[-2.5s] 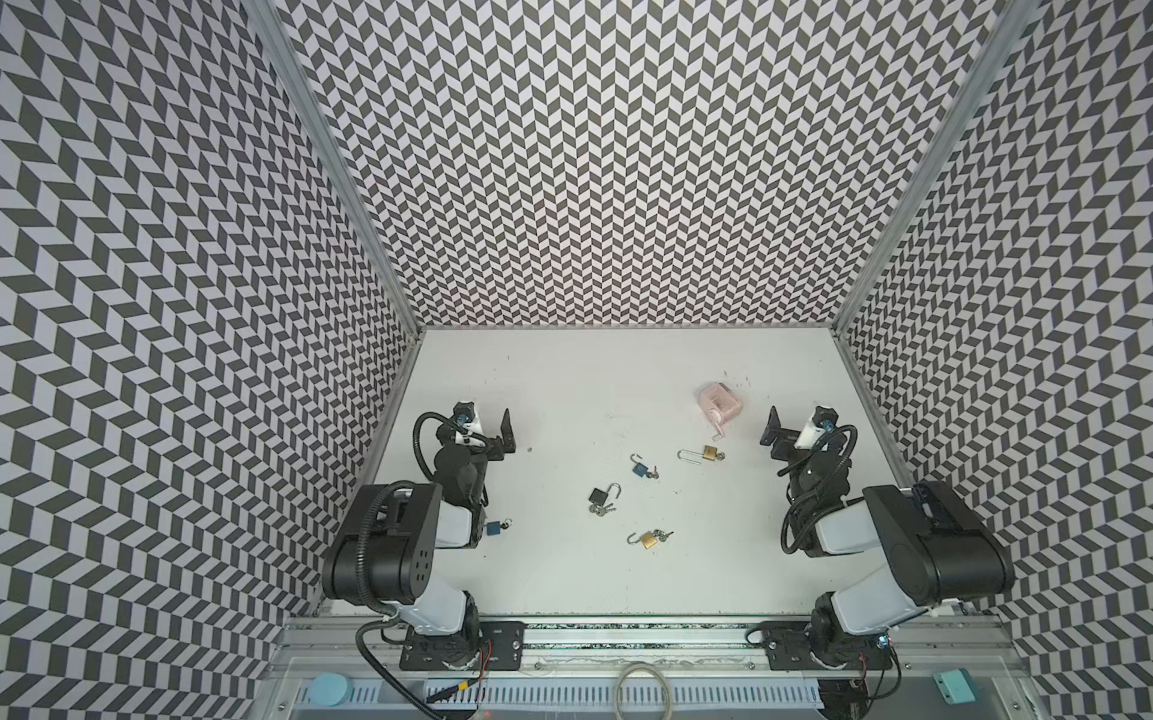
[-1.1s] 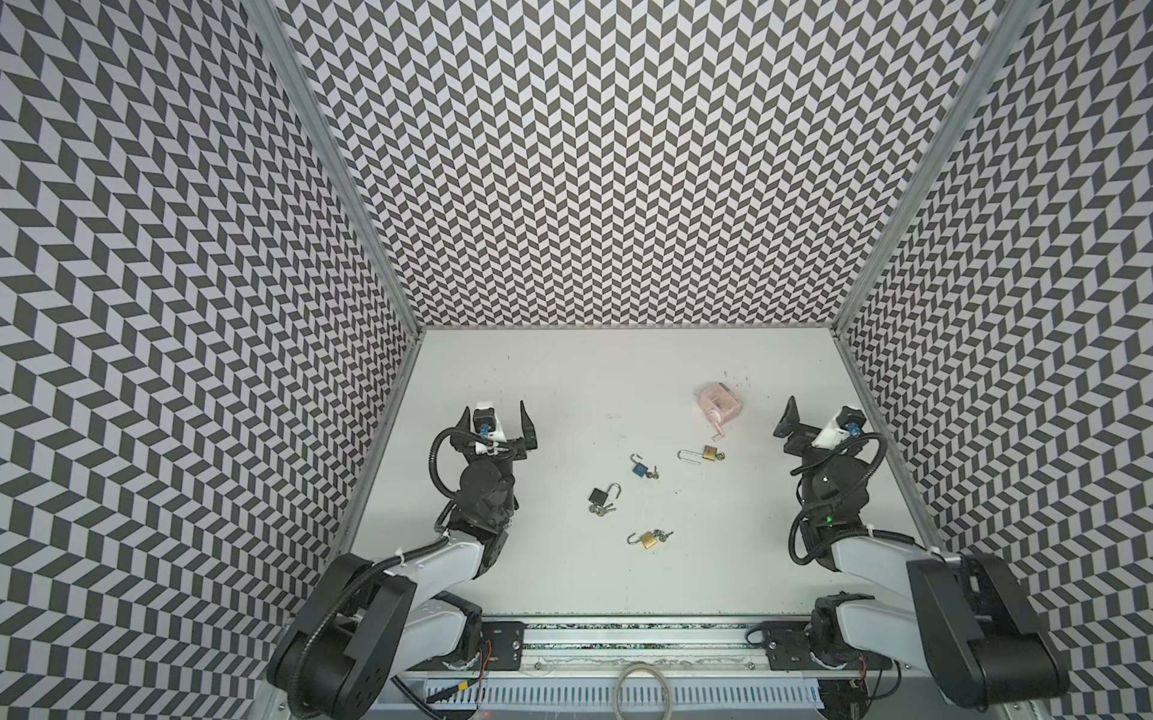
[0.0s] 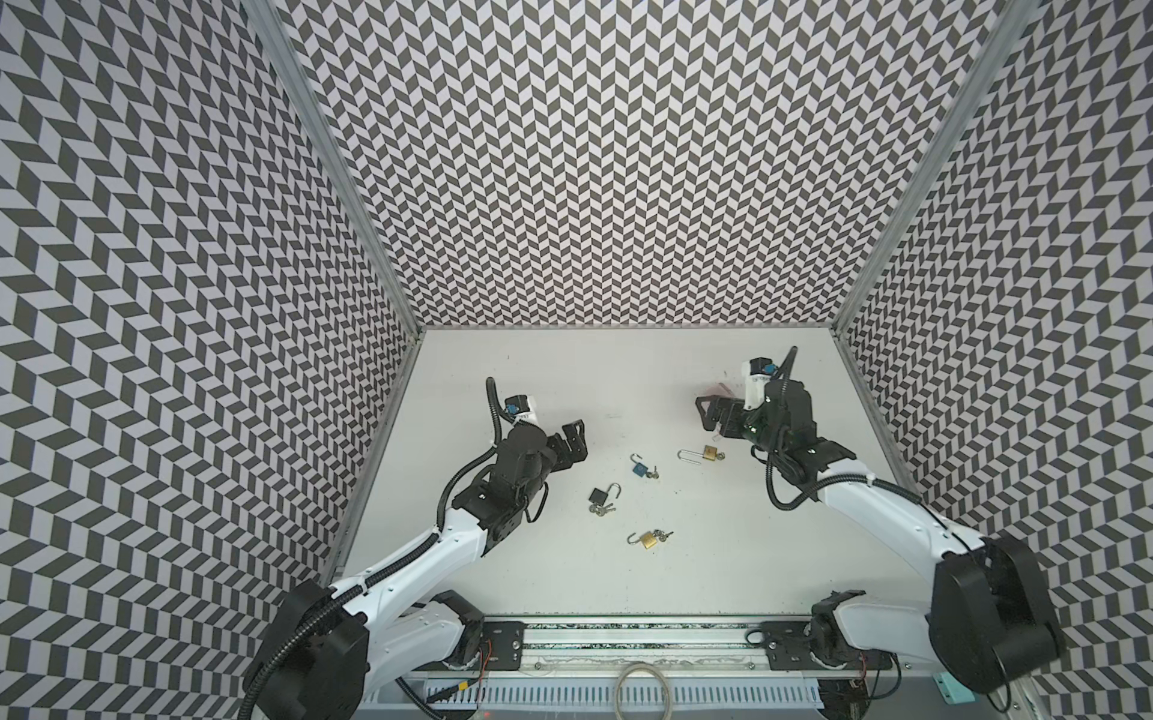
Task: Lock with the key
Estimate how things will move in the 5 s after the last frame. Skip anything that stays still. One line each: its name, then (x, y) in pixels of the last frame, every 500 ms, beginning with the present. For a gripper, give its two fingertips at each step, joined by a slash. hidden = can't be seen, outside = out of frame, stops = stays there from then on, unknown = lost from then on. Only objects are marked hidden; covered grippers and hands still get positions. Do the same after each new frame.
long-shackle brass padlock: (703, 454) (703, 454) (703, 454) (703, 454) (699, 456) (689, 464) (679, 470) (676, 472) (672, 472) (679, 447) (686, 422)
small silver key: (721, 457) (721, 457) (721, 457) (721, 457) (716, 462) (705, 474) (694, 484) hidden hidden hidden hidden
left gripper: (562, 428)/(582, 421) (558, 424)/(579, 420) (577, 427)/(598, 425) (582, 428)/(603, 427) (582, 428)/(603, 427) (582, 428)/(603, 427) (582, 428)/(603, 427) (582, 428)/(603, 427) (582, 428)/(603, 427) (572, 420)/(588, 415) (579, 399)/(593, 395)
right gripper: (695, 398)/(719, 398) (692, 414)/(708, 402) (692, 410)/(705, 395) (687, 426)/(697, 406) (679, 445)/(688, 427) (679, 464)/(686, 446) (677, 477)/(683, 461) (676, 481)/(681, 466) (674, 481)/(679, 472) (679, 458)/(686, 450) (685, 435)/(694, 427)

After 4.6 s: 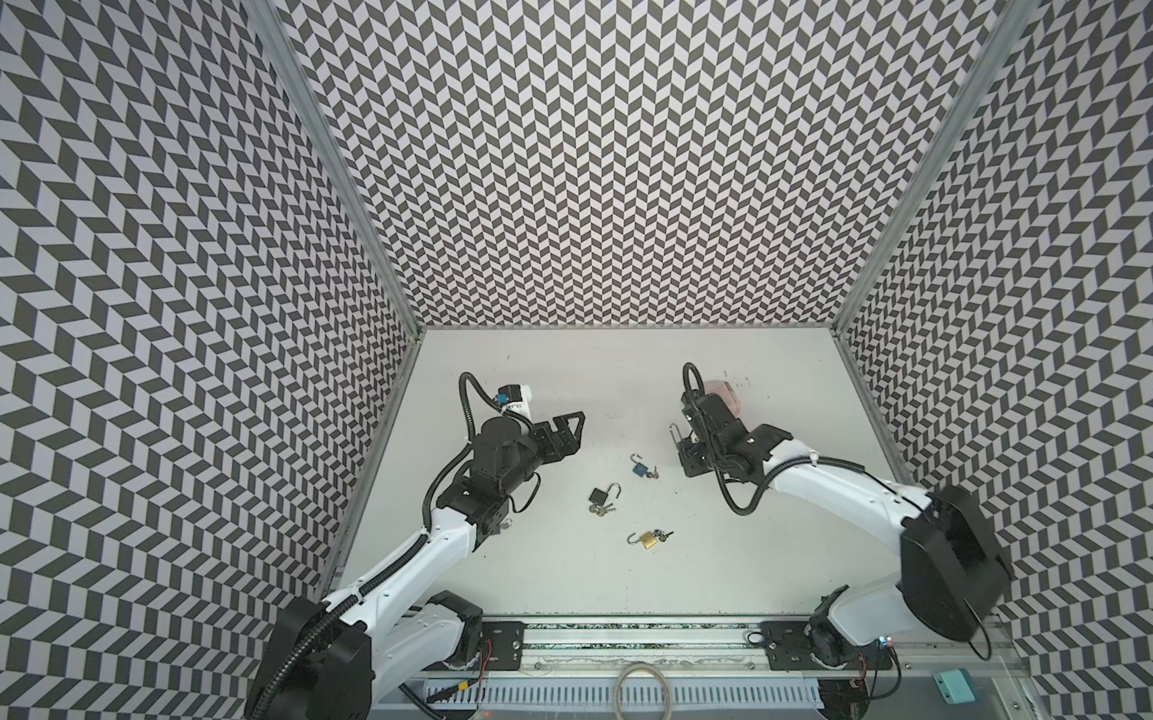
long-shackle brass padlock: (681, 441) (688, 415) (680, 416) (662, 439) (658, 445) (659, 444) (659, 439) (653, 425) (656, 411) stops
left gripper: (569, 418)/(584, 412) (582, 392)/(597, 389) (592, 383)/(602, 382) (626, 409)/(626, 415) (646, 426)/(644, 433) (650, 433)/(650, 437) (646, 424)/(646, 429) (639, 404)/(639, 409) (636, 391)/(636, 397) stops
right gripper: (681, 452)/(688, 445) (687, 428)/(696, 420) (678, 427)/(689, 417) (662, 445)/(670, 434) (657, 451)/(664, 439) (657, 451)/(664, 439) (663, 450)/(673, 430) (669, 447)/(686, 408) (660, 438)/(671, 398) (660, 430)/(666, 407) (660, 425)/(664, 409)

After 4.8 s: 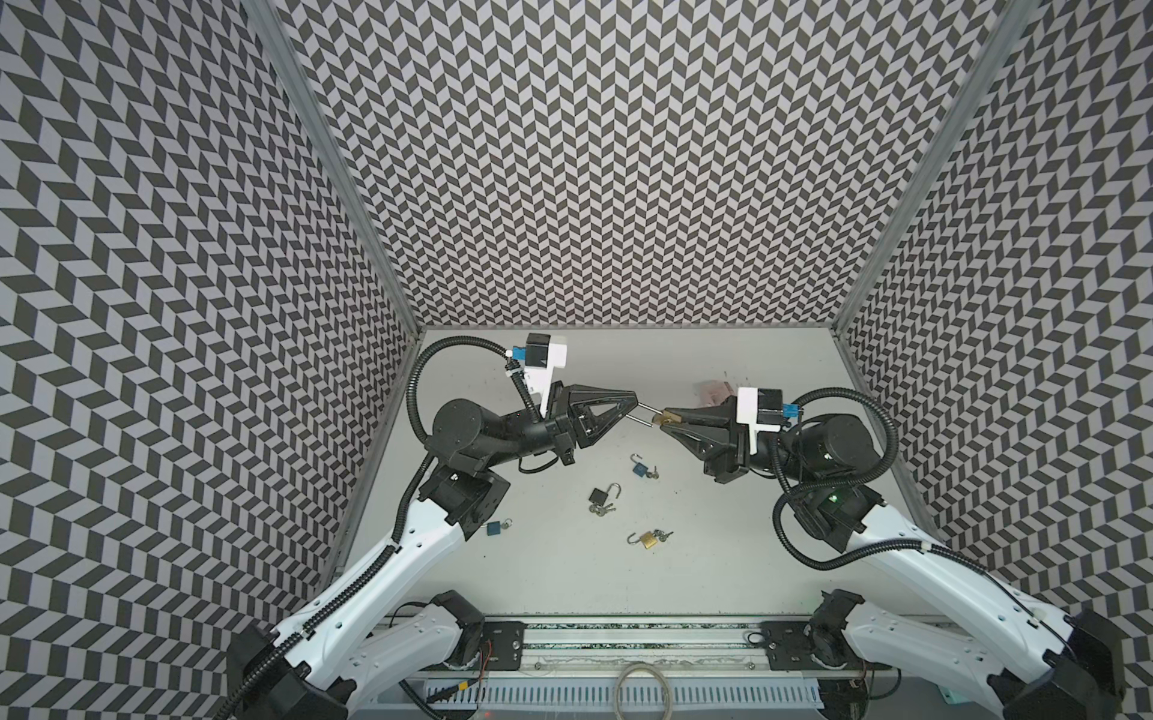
right gripper: (661, 427)/(665, 410) (659, 423)/(663, 408) (656, 420)/(661, 405) (653, 424)/(658, 409) (650, 426)/(655, 411) (647, 411)/(654, 397) (654, 423)/(658, 409) (659, 445)/(663, 416) (670, 450)/(670, 418) (668, 439)/(670, 412) (667, 423)/(668, 416)

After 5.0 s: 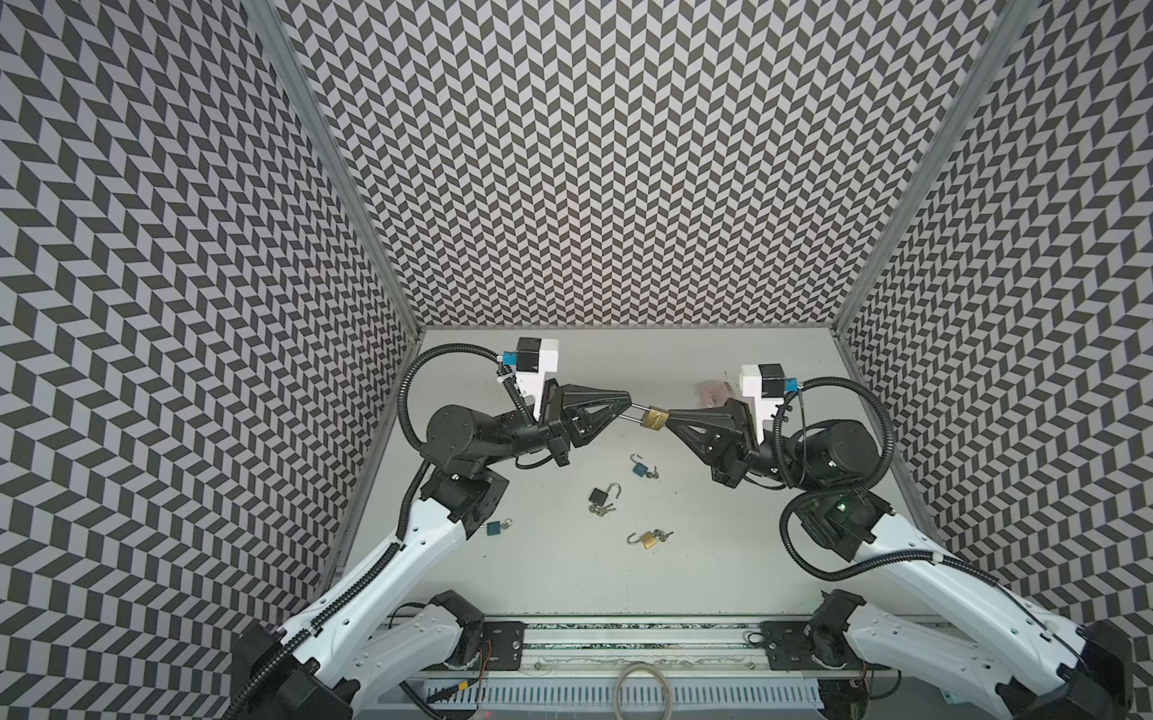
long-shackle brass padlock: (649, 418) (649, 423) (642, 406) (644, 419) (647, 452) (646, 458) (638, 447) (630, 441) stops
small silver key: (670, 425) (670, 428) (676, 431) (684, 456) (692, 478) (692, 482) (692, 484) hidden hidden hidden hidden
left gripper: (631, 396)/(631, 401) (631, 400)/(631, 405) (626, 386)/(626, 391) (635, 401)/(635, 406) (644, 431)/(644, 437) (642, 436)/(642, 442) (632, 427)/(632, 432) (622, 419)/(622, 425) stops
right gripper: (667, 423)/(668, 416) (668, 427)/(670, 419) (677, 432)/(679, 426) (687, 458)/(689, 453) (691, 478)/(694, 473) (688, 480)/(699, 471) (676, 470)/(695, 457) (635, 465)/(659, 442) (625, 456)/(646, 437) (624, 447)/(638, 434) (623, 445)/(635, 435)

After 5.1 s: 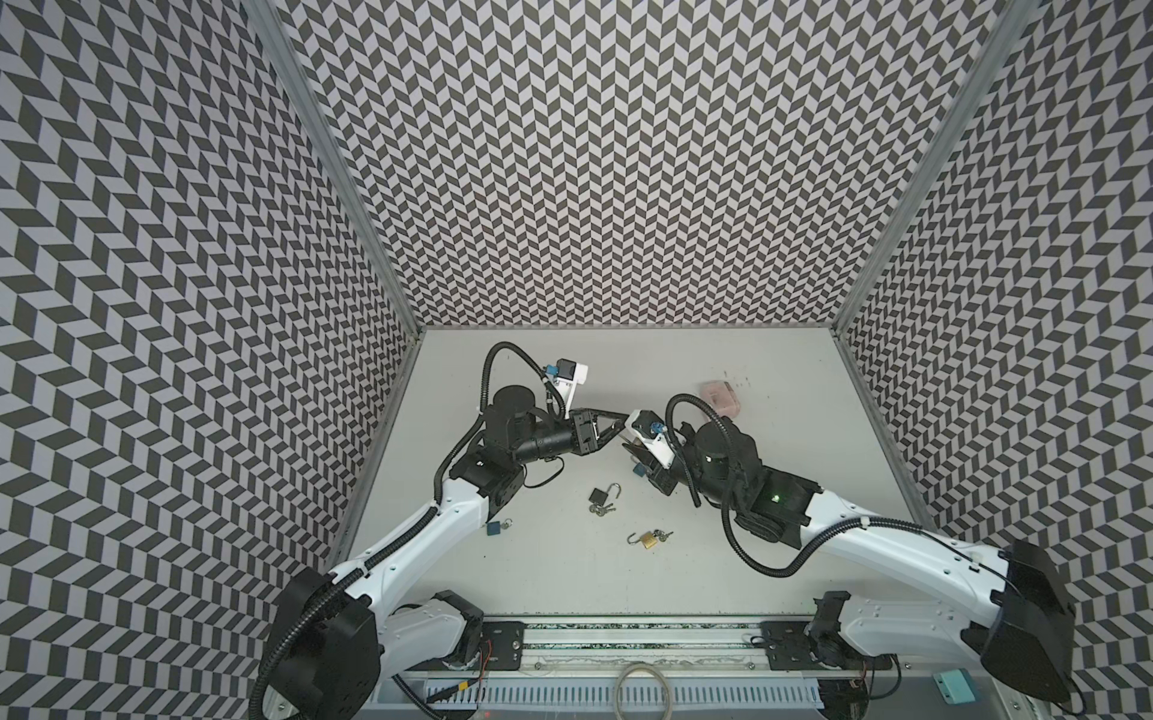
long-shackle brass padlock: (634, 439) (679, 427) (668, 441) (672, 445) hidden hidden hidden hidden (674, 446) stops
blue padlock with keys: (643, 468) (643, 468) (643, 468) (643, 468) (643, 468) (643, 468) (631, 475) (617, 483) stops
left gripper: (627, 414)/(627, 423) (607, 396)/(622, 400) (603, 423)/(620, 430) (600, 427)/(618, 434) (596, 434)/(614, 441) (559, 447)/(578, 451) (546, 450)/(567, 453) (539, 450)/(561, 452) (583, 470)/(602, 476) (556, 457)/(574, 457) (543, 458)/(554, 457)
right gripper: (623, 445)/(634, 436) (674, 436)/(683, 430) (661, 450)/(670, 445) (661, 452)/(679, 446) (663, 445)/(685, 439) (642, 467)/(662, 457) (631, 477)/(650, 467) (622, 483)/(640, 474) (640, 529)/(659, 517) (641, 548)/(655, 530) (652, 543)/(655, 518)

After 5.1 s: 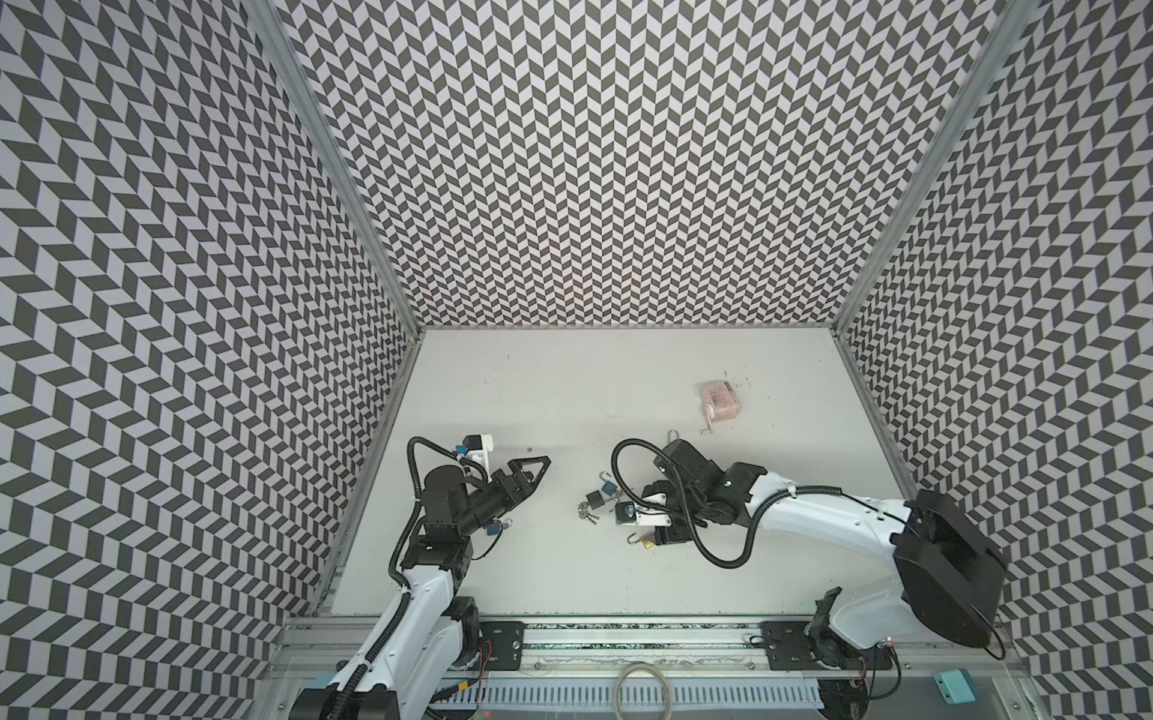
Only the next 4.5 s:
small brass padlock with keys: (649, 538) (650, 540) (650, 541) (649, 540) (645, 520) (649, 461) (631, 468) (635, 476) (636, 476) (632, 461)
left gripper: (542, 459)/(551, 459) (570, 473)/(577, 477) (578, 478)/(585, 482) (577, 477)/(584, 481) (578, 459)/(584, 463) (578, 434)/(584, 439) (607, 428)/(622, 448) (628, 449)/(632, 468) (632, 454)/(633, 463) (626, 438)/(628, 445)
right gripper: (656, 542)/(656, 515) (654, 550)/(654, 529) (653, 549)/(653, 533) (651, 546)/(651, 534) (643, 526)/(643, 515) (643, 468)/(650, 459) (631, 477)/(634, 463) (635, 485)/(637, 469) (636, 486)/(638, 468) (640, 479)/(646, 444)

